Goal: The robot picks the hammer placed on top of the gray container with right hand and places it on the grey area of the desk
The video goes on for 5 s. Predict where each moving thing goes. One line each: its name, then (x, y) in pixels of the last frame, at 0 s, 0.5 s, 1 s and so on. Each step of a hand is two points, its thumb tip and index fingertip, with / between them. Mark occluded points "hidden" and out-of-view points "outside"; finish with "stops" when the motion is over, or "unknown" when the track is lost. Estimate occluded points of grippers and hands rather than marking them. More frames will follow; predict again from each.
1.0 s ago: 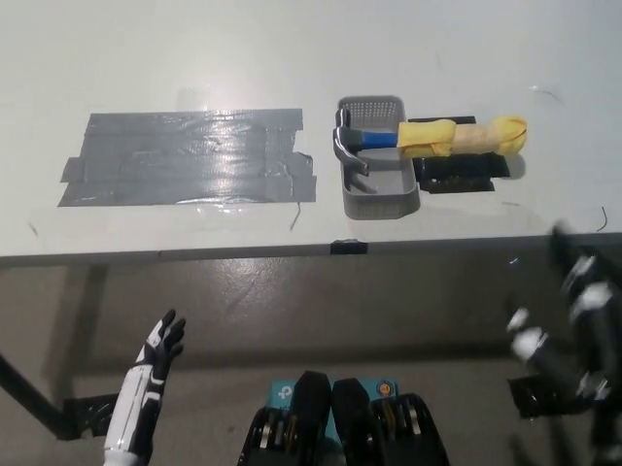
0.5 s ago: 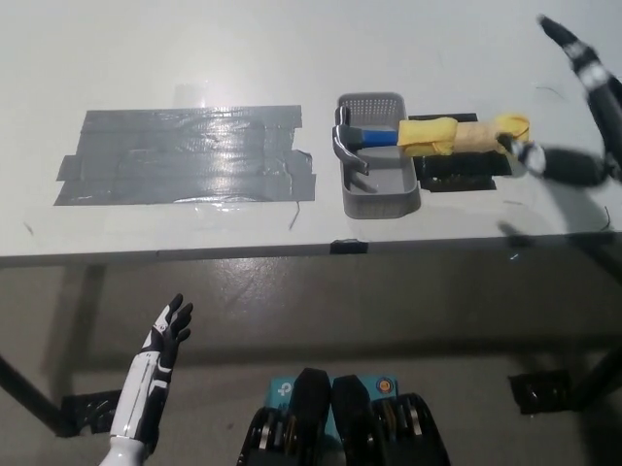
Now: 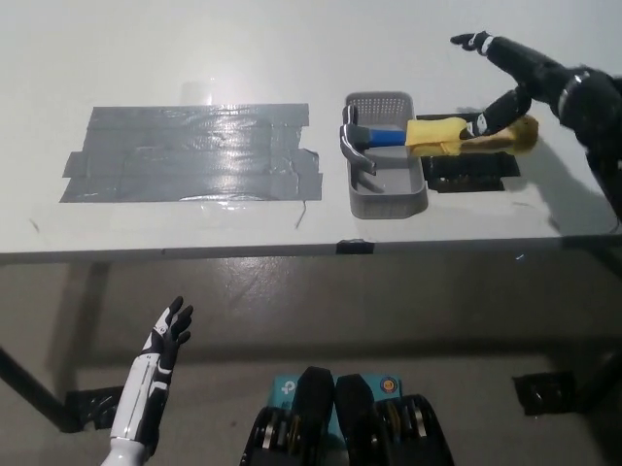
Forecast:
claw hammer with yellow-wrapped handle: (433, 138) (433, 138) (433, 138) (433, 138) (433, 138) (432, 140) (434, 141) (437, 135) (439, 106) (410, 56) (320, 38)
left robot hand: (168, 310)/(181, 297) (168, 310)/(181, 297) (170, 310)/(182, 297) (169, 309)/(181, 297) (168, 308)/(180, 295) (167, 306)/(180, 293) (166, 304)/(179, 291) (166, 300)/(179, 288) (168, 292)/(181, 279) (171, 285)/(184, 272) (180, 287)/(193, 275)
right robot hand: (461, 136)/(451, 40) (442, 129)/(423, 45) (436, 144)/(416, 69) (441, 162)/(410, 96) (451, 186)/(416, 119) (448, 203)/(426, 126) (435, 183)/(418, 120) (433, 167)/(427, 117) (435, 134)/(426, 76) (412, 86)/(400, 21) (327, 71)/(316, 13)

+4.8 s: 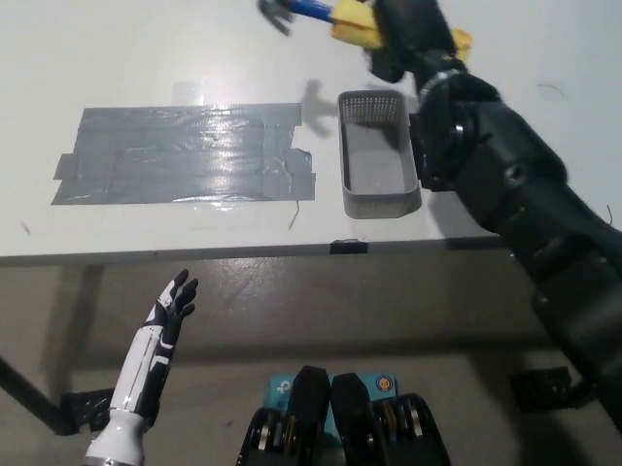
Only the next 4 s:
claw hammer with yellow-wrapped handle: (365, 24) (252, 58) (198, 112) (211, 173) (234, 194) (248, 193) stops
left robot hand: (173, 282)/(187, 270) (190, 294)/(203, 282) (205, 300)/(219, 289) (213, 312)/(227, 301) (216, 319)/(230, 308) (220, 316)/(235, 306) (223, 301)/(237, 291) (222, 272)/(235, 262) (226, 249)/(240, 240)
right robot hand: (369, 58)/(363, 0) (264, 90)/(245, 33) (215, 140)/(195, 87) (225, 195)/(209, 149) (235, 203)/(219, 137) (229, 173)/(211, 75) (193, 72)/(189, 0) (280, 16)/(306, 0) (465, 105)/(515, 0)

